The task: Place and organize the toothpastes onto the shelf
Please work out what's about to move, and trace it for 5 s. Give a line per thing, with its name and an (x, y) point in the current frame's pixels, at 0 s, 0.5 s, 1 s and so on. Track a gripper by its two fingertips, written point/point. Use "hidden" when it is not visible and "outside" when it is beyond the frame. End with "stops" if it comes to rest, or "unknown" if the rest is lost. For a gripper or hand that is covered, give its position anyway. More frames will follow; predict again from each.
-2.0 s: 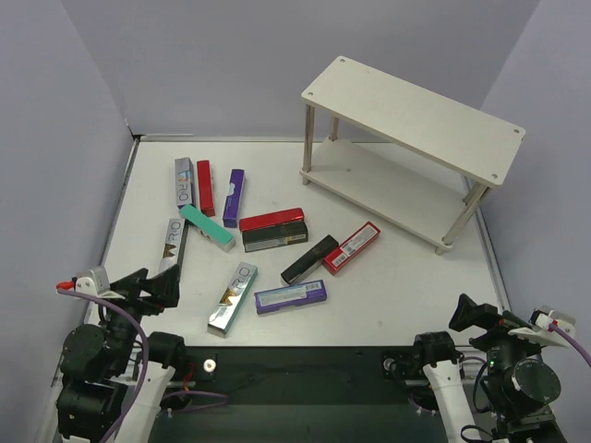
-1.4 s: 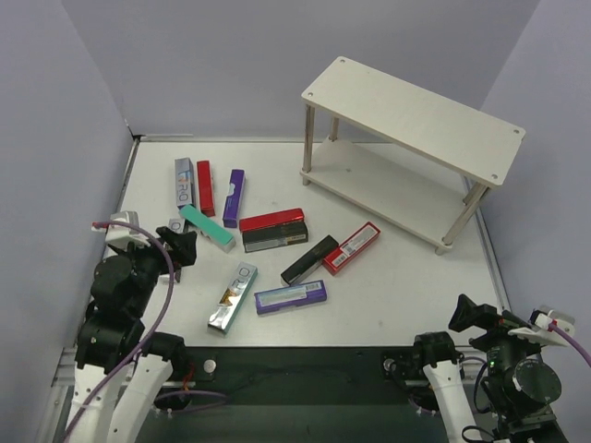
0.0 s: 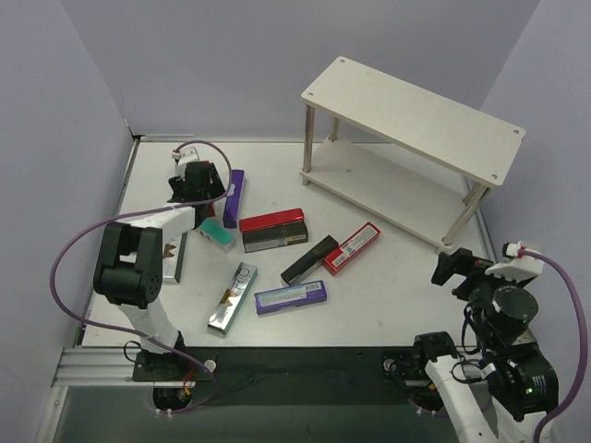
red toothpaste box: (205, 187) (205, 187) (205, 187) (208, 190) (242, 188) (284, 184) (315, 176) (331, 164) (338, 160) (336, 162) (335, 164)
left gripper: (177, 187)/(219, 185) (188, 189)/(223, 188) (195, 192)/(220, 192) (200, 195)/(217, 194) (229, 193)/(244, 196) (268, 189)/(280, 195) (298, 180)/(310, 188) (316, 169)/(328, 176) (323, 166)/(335, 172) (322, 169)/(334, 175) (320, 172)/(332, 177)
right gripper: (442, 254)/(434, 281) (428, 248)/(422, 276) (431, 246)/(425, 275) (429, 245)/(423, 274) (429, 244)/(423, 273) (430, 247)/(424, 277) (433, 252)/(427, 284) (437, 258)/(430, 290) (439, 261)/(432, 294) stops

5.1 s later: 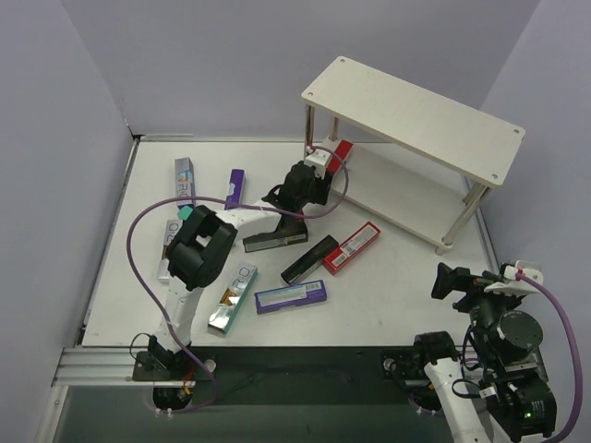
red toothpaste box: (334, 164) (327, 159) (326, 156) stops
left gripper: (319, 173)/(331, 178) (313, 166)/(325, 172) (311, 164)/(322, 170) (307, 161)/(322, 169) (285, 159)/(314, 165) (271, 157)/(307, 160) (270, 153)/(309, 155) (269, 153)/(309, 154) (269, 154)/(309, 155) (272, 160)/(310, 162) (276, 170)/(310, 174)

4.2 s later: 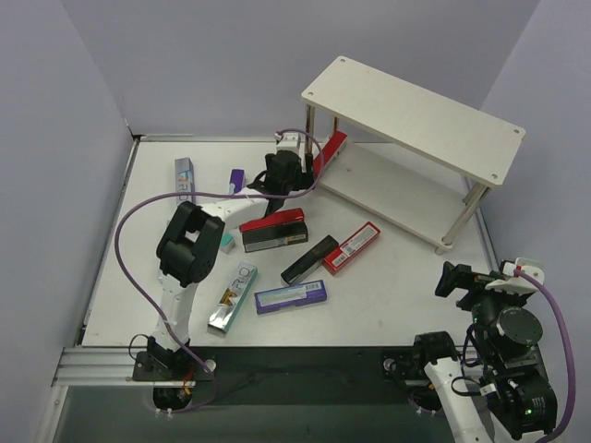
red toothpaste box: (352, 247) (352, 247) (352, 247) (352, 247) (352, 247) (352, 247) (352, 247) (349, 246) (345, 220) (346, 190) (345, 181)
left gripper: (270, 155)/(309, 155) (274, 165)/(310, 168) (278, 174)/(310, 180) (307, 203)/(337, 218) (322, 224)/(354, 247) (331, 234)/(366, 262) (328, 234)/(362, 262) (330, 239)/(351, 255) (327, 221)/(339, 239) (329, 194)/(344, 212) (335, 187)/(348, 198)
right gripper: (446, 262)/(437, 294) (440, 262)/(432, 294) (434, 262)/(428, 293) (428, 262)/(423, 292) (425, 262)/(421, 291) (424, 261)/(419, 290) (423, 262)/(418, 290) (424, 265)/(420, 294) (425, 267)/(421, 298) (427, 268)/(422, 298) (429, 267)/(424, 298)

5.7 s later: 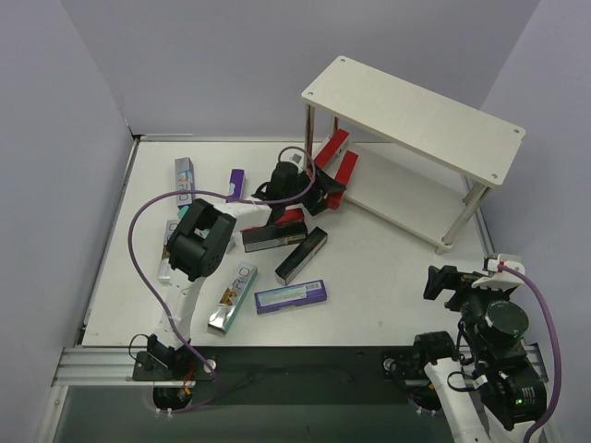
red toothpaste box: (342, 180) (338, 182) (345, 180) (359, 181) (359, 181) (359, 181) (359, 181) (358, 181) (355, 179) (347, 173) (351, 175)
left gripper: (334, 184)/(345, 189) (332, 184)/(344, 191) (335, 180)/(343, 189) (339, 175)/(332, 195) (314, 173)/(339, 191) (323, 185)/(365, 194) (331, 188)/(372, 198) (337, 190)/(373, 198) (335, 189)/(361, 194) (333, 183)/(347, 189) (333, 189)/(346, 187)

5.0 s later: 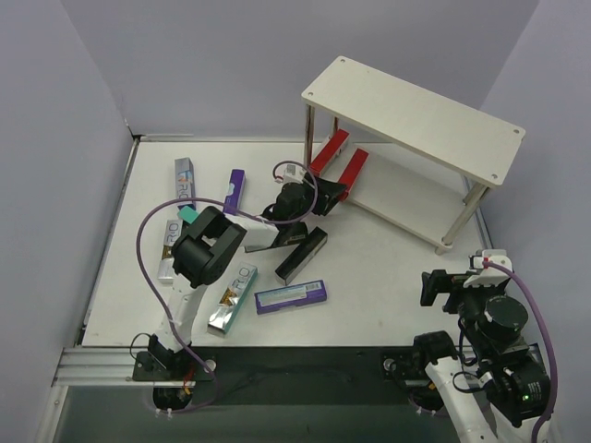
red toothpaste box: (351, 175) (344, 177) (344, 179) (344, 179) (344, 179) hidden hidden hidden hidden hidden (340, 162)
left gripper: (333, 189)/(346, 187) (332, 200)/(343, 192) (328, 204)/(341, 195) (317, 169)/(342, 191) (313, 165)/(357, 168) (321, 168)/(363, 173) (328, 170)/(366, 178) (326, 163)/(359, 173) (323, 158)/(353, 169) (321, 155)/(352, 165) (319, 145)/(352, 159)

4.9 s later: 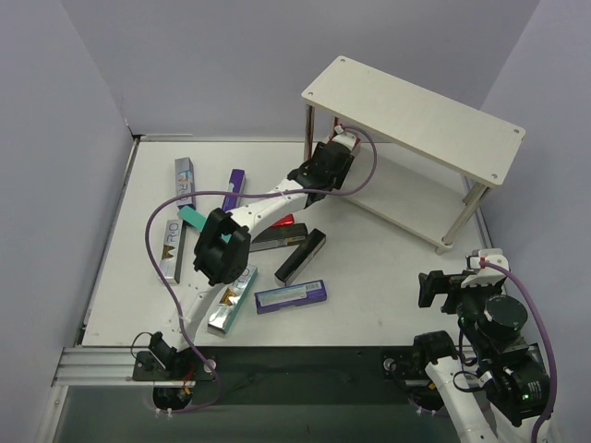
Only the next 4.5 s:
black toothpaste box: (275, 237) (275, 237) (275, 237) (280, 237) (291, 237) (300, 237) stops
left gripper: (319, 145)/(353, 159) (314, 146)/(350, 159) (256, 158)/(299, 169) (233, 190)/(276, 194) (253, 214)/(289, 220) (246, 211)/(281, 216) (224, 200)/(260, 203) (220, 198)/(256, 201) (233, 193)/(271, 195) (242, 196)/(274, 206)
right gripper: (421, 274)/(420, 306) (420, 274)/(420, 306) (416, 274)/(417, 306) (405, 271)/(409, 302) (399, 265)/(404, 294) (395, 260)/(400, 288) stops

